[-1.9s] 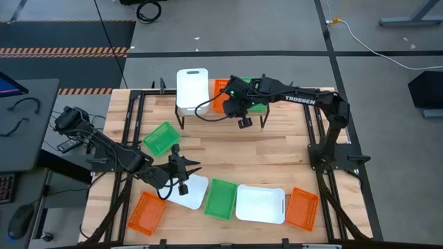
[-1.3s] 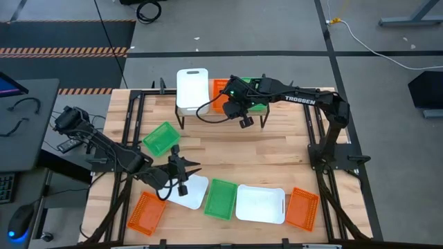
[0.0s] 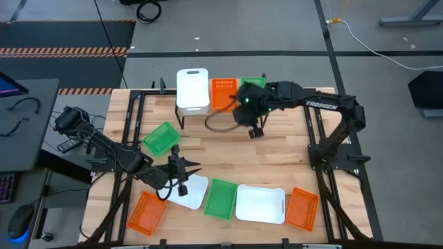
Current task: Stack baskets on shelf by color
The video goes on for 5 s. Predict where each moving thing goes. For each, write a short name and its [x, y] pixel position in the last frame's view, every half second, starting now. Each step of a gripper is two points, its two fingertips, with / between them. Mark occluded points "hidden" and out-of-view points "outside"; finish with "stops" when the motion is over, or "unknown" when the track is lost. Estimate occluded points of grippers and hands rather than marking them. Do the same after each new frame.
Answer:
white basket: [184, 190] [184, 190] [183, 190] [182, 189] [188, 191] [187, 192] [185, 192] [193, 181] [193, 162] [204, 133] [206, 108]
robot's left gripper: [200, 164]/[201, 168] [191, 168]/[193, 175] [186, 182]/[190, 189] [203, 188]/[208, 194] [209, 193]/[214, 197] [211, 195]/[217, 199] [207, 195]/[213, 199] [208, 196]/[208, 196] [207, 185]/[207, 185] [213, 162]/[213, 162] [212, 139]/[212, 139]
robot's right gripper: [238, 124]/[236, 120] [246, 149]/[245, 145] [259, 165]/[257, 160] [264, 162]/[262, 156] [275, 163]/[273, 158] [278, 161]/[276, 155] [280, 157]/[279, 151] [278, 156]/[277, 150] [280, 156]/[278, 150] [279, 156]/[277, 150] [275, 161]/[273, 156]

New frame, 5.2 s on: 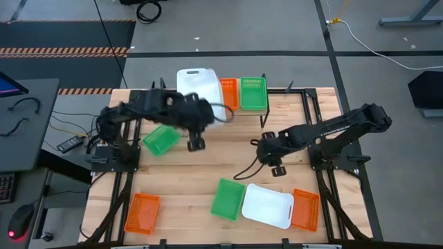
white basket: [206, 98] [192, 67] [190, 79] [190, 77] [190, 81] [190, 84] [190, 87] stops
robot's left gripper: [207, 125]/[207, 125] [195, 93]/[195, 93] [191, 101]/[191, 101] [190, 98]/[190, 99] [187, 105]/[187, 106] [190, 103]/[190, 107] [193, 103]/[194, 107] [191, 105]/[192, 109] [194, 108]/[195, 111] stops
robot's right gripper: [265, 162]/[264, 156] [249, 147]/[249, 141] [249, 136]/[249, 130] [244, 128]/[244, 122] stops

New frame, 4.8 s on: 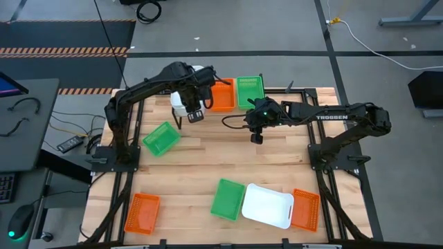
robot's left gripper: [194, 108]/[195, 111] [193, 107]/[194, 110] [191, 107]/[192, 111] [195, 140]/[195, 144] [194, 166]/[194, 168] [205, 175]/[205, 177] [217, 170]/[217, 172] [218, 174]/[218, 177] [214, 207]/[212, 212] [216, 213]/[212, 222] [220, 211]/[217, 218]
robot's right gripper: [243, 126]/[243, 121] [243, 126]/[243, 121] [242, 125]/[242, 120] [240, 134]/[240, 129] [240, 146]/[239, 141] [253, 167]/[252, 160] [279, 190]/[278, 184] [285, 204]/[283, 197] [269, 197]/[267, 190] [267, 194]/[266, 187] [268, 193]/[266, 187]

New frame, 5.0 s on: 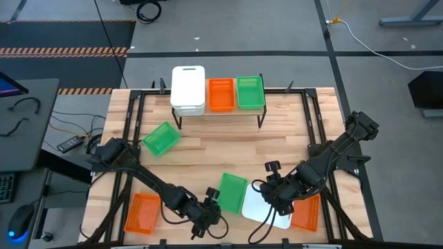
green basket: [230, 193] [233, 187] [235, 182] [238, 176] [244, 170] [249, 164] [250, 169] [251, 170] [250, 163] [251, 157] [249, 145]
robot's left gripper: [220, 211]/[217, 218] [225, 198]/[224, 204] [229, 191]/[227, 198] [229, 181]/[228, 187] [234, 175]/[234, 176] [242, 170]/[242, 170] [243, 173]/[243, 173] [245, 174]/[244, 174] [245, 173]/[245, 174] [241, 167]/[241, 170] [225, 163]/[226, 167]
robot's right gripper: [268, 193]/[266, 187] [267, 194]/[265, 188] [268, 196]/[266, 189] [266, 197]/[265, 190] [266, 197]/[265, 190] [263, 184]/[262, 178] [256, 185]/[256, 178] [255, 177]/[256, 170] [256, 178]/[256, 177] [258, 172]/[258, 172] [258, 162]/[258, 162]

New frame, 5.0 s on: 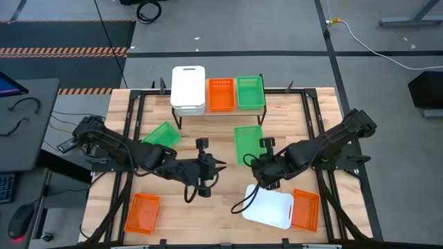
green basket: [249, 145] [249, 123] [248, 100] [248, 83] [248, 86] [249, 90] stops
robot's left gripper: [225, 163]/[226, 167] [226, 173]/[226, 174] [211, 162]/[211, 163] [200, 154]/[200, 155] [200, 153]/[200, 155] [200, 153]/[200, 155] [200, 154]/[200, 154] [200, 154]/[200, 154] [199, 154]/[199, 156] [198, 153]/[199, 157] [199, 157]/[199, 161]
robot's right gripper: [258, 162]/[258, 162] [254, 130]/[254, 130] [258, 104]/[258, 104] [257, 95]/[257, 95] [258, 100]/[258, 100] [258, 101]/[258, 99] [256, 105]/[256, 101] [260, 119]/[259, 114] [262, 151]/[260, 146] [275, 181]/[272, 176] [286, 204]/[283, 199]

